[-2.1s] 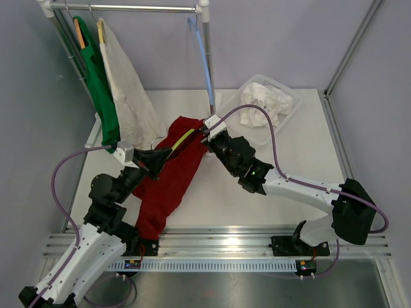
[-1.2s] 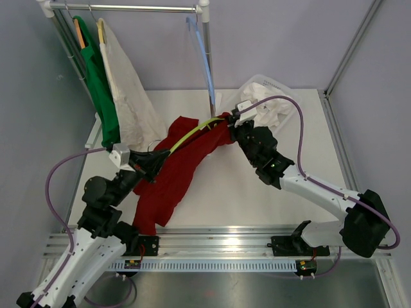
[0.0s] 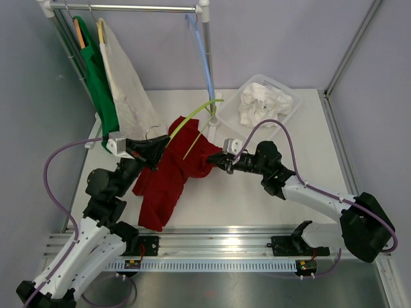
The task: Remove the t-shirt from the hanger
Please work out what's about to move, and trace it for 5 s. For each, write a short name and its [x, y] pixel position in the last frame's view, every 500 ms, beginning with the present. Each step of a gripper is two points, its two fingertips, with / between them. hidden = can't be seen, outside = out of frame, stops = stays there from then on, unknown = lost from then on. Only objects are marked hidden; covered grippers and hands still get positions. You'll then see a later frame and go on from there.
red t-shirt: [171, 171] [171, 172] [171, 172] [175, 168] [177, 169] [180, 170] [186, 165] [189, 162] stops
lime green hanger: [180, 139] [182, 133] [183, 130] [186, 126] [180, 117] [171, 113] [168, 126] [170, 131] [180, 126] stops
light blue hanger: [202, 58] [200, 56] [203, 59] [204, 57] [200, 52] [193, 51] [182, 60] [178, 62] [181, 57] [183, 55] [190, 53]
robot's left gripper: [168, 136]/[168, 136] [171, 130]/[171, 130] [168, 129]/[168, 129] [171, 125]/[171, 125] [161, 108]/[161, 109] [130, 117]/[131, 118] [125, 139]/[125, 139] [168, 110]/[168, 110] [171, 105]/[171, 105] [168, 105]/[169, 105] [179, 114]/[179, 114]
robot's right gripper: [205, 158]/[205, 158] [190, 183]/[190, 164] [184, 179]/[185, 161] [178, 180]/[178, 180] [183, 183]/[183, 183] [192, 180]/[192, 180] [212, 148]/[212, 148] [212, 146]/[212, 146] [214, 146]/[214, 146] stops

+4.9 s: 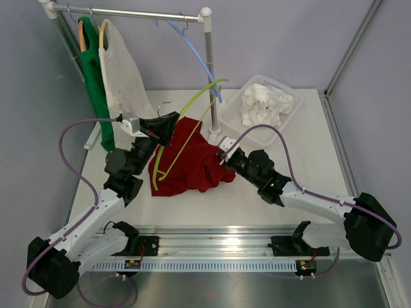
red t-shirt: [189, 162] [206, 144] [240, 109] [258, 79] [253, 73] [256, 85] [259, 96] [260, 111] stops
lime green hanger: [183, 128] [181, 129] [179, 130] [179, 130] [179, 130] [179, 130] [179, 131] [179, 133] [179, 138] [177, 142] [178, 144]
robot's left gripper: [178, 113]/[178, 113] [179, 114]/[179, 114] [174, 116]/[174, 117] [174, 117]/[174, 117] [175, 118]/[175, 118] [175, 118]/[175, 118] [175, 119]/[175, 119] [175, 120]/[175, 120] [176, 126]/[176, 126] [173, 130]/[173, 130] [177, 131]/[177, 131]
robot's right gripper: [215, 147]/[215, 147] [235, 120]/[235, 120] [271, 50]/[271, 50] outside outside [301, 25]/[301, 25] [300, 55]/[300, 55] [278, 102]/[278, 102] [273, 110]/[273, 110] [270, 110]/[277, 117] [266, 90]/[281, 99]

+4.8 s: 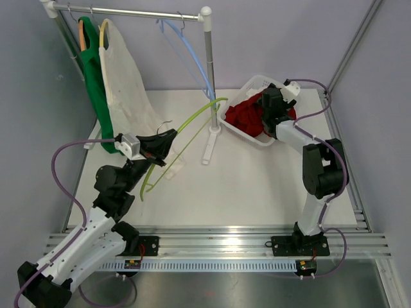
lime green hanger: [178, 143] [179, 145] [176, 150] [166, 160] [151, 124] [160, 96] [156, 76] [159, 60] [164, 61] [168, 64] [169, 63]
light blue hanger: [188, 60] [188, 59] [190, 61] [194, 64] [189, 60] [193, 63] [191, 61] [192, 62] [186, 64] [181, 64] [180, 63]
robot's left gripper: [176, 130]/[176, 130] [178, 131]/[178, 131] [180, 132]/[180, 132] [169, 134]/[170, 134] [143, 90]/[143, 90] [149, 61]/[149, 61] [148, 37]/[148, 37] [154, 24]/[154, 24] [167, 28]/[167, 28] [166, 32]/[174, 33] [148, 55]/[174, 54]
robot's right gripper: [266, 97]/[279, 106] [253, 91]/[270, 96] [241, 82]/[259, 80] [244, 72]/[264, 69] [244, 99]/[263, 96] [249, 101]/[267, 95] [255, 103]/[274, 96] [260, 105]/[279, 98] [265, 108]/[286, 101] [265, 107]/[286, 102] [269, 99]/[292, 99]

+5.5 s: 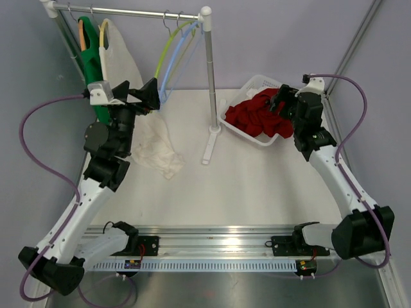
robot's left gripper: [129, 81]/[155, 78] [141, 121]/[162, 122] [142, 140]/[160, 146] [145, 141]/[162, 147] [145, 141]/[162, 148] [146, 141]/[163, 148] [146, 141]/[163, 148] [148, 141]/[165, 148] stops
robot's right gripper: [273, 98]/[294, 103] [293, 109]/[305, 121] [287, 113]/[295, 124] [289, 118]/[290, 119] [289, 114]/[299, 125] [287, 123]/[292, 128] [290, 123]/[290, 123] [284, 111]/[284, 111] [268, 114]/[268, 114] [264, 110]/[270, 114] [258, 103]/[275, 110]

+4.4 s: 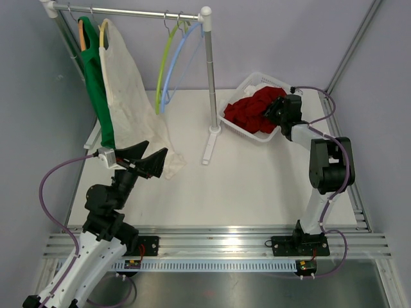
light blue hanger: [180, 63] [180, 63] [181, 64] [182, 64] [182, 64] [183, 64] [184, 65] [185, 65] [186, 65] stops
robot's left gripper: [149, 141]/[166, 147] [149, 141]/[167, 147] [149, 141]/[167, 147] [152, 141]/[170, 147] [152, 142]/[169, 147] [140, 135]/[161, 140] [116, 100]/[140, 95] [112, 63]/[137, 47] [87, 36]/[112, 19] [95, 38]/[118, 27] [91, 29]/[106, 23]
robot's right gripper: [264, 111]/[270, 114] [258, 103]/[275, 110] [262, 111]/[280, 115] [265, 112]/[283, 115] [275, 104]/[289, 114] [268, 107]/[286, 111] [260, 112]/[279, 112] stops

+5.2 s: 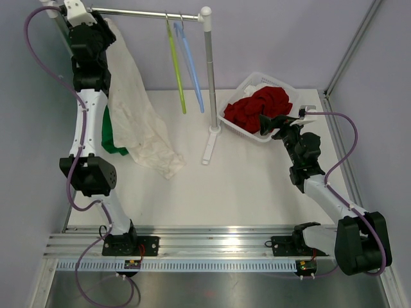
cream t-shirt: [134, 110] [139, 110] [139, 109] [138, 105] [137, 100] [136, 106] [136, 123] [140, 149] [146, 171] [146, 177] [145, 180]
yellow hanger: hidden [111, 56] [111, 55] [113, 52] [112, 52] [113, 66] [115, 93] [121, 129] [134, 157] [137, 165] [137, 167]
robot's left gripper: [91, 26]/[104, 22] [98, 23]/[98, 23] [99, 22]/[99, 22] [102, 21]/[102, 21] [100, 19]/[100, 19] [103, 36]/[103, 36] [98, 74]/[98, 73] [108, 112]/[109, 112] [122, 145]/[122, 145] [128, 156]/[128, 156] [126, 156]/[126, 156]
robot's right gripper: [261, 115]/[280, 115] [261, 115]/[280, 115] [261, 114]/[280, 114] [261, 114]/[280, 114] [261, 114]/[280, 114] [260, 115]/[280, 114] [258, 115]/[276, 113] [251, 120]/[268, 116] [241, 136]/[253, 123] [197, 152]/[210, 139] [161, 154]/[179, 141]

